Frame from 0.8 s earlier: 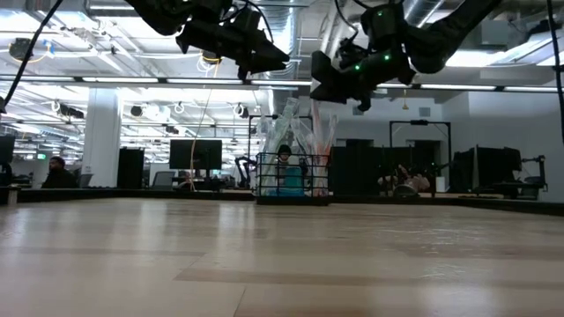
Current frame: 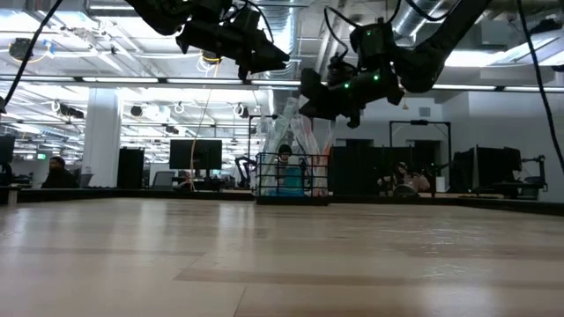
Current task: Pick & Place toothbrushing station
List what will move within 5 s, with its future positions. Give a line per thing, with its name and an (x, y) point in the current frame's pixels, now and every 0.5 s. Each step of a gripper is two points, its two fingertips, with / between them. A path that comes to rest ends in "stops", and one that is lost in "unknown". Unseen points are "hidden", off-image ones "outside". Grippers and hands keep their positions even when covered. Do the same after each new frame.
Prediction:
robot's left gripper: (285, 66)/(288, 59) (285, 66)/(288, 60) (273, 76)/(276, 70) (272, 76)/(275, 71) (272, 76)/(275, 71) (267, 95)/(270, 90) (268, 92)/(271, 88) (268, 91)/(272, 87) (272, 85)/(275, 79) outside outside
robot's right gripper: (299, 111)/(299, 111) (293, 112)/(293, 112) (302, 101)/(302, 101) (316, 110)/(316, 110) (316, 112)/(316, 112) (309, 134)/(309, 134) (309, 129)/(317, 135) (313, 111)/(325, 122) (326, 59)/(337, 71) outside outside

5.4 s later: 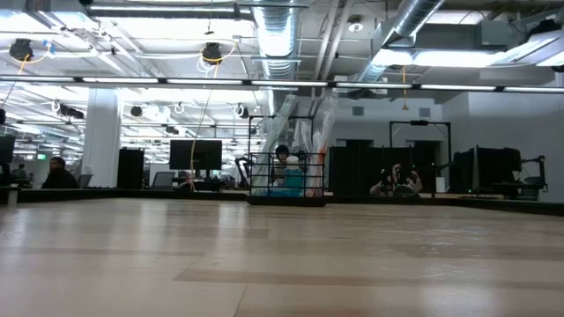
robot's left gripper: outside outside (152, 28)/(144, 13) (161, 61)/(159, 47) (173, 95)/(175, 84) (175, 76)/(176, 63) (163, 46)/(151, 27) (158, 42)/(143, 23) stops
robot's right gripper: outside outside (451, 24)/(443, 49) (441, 47)/(429, 71) (452, 55)/(432, 84) (459, 51)/(437, 80) (469, 58)/(443, 89) stops

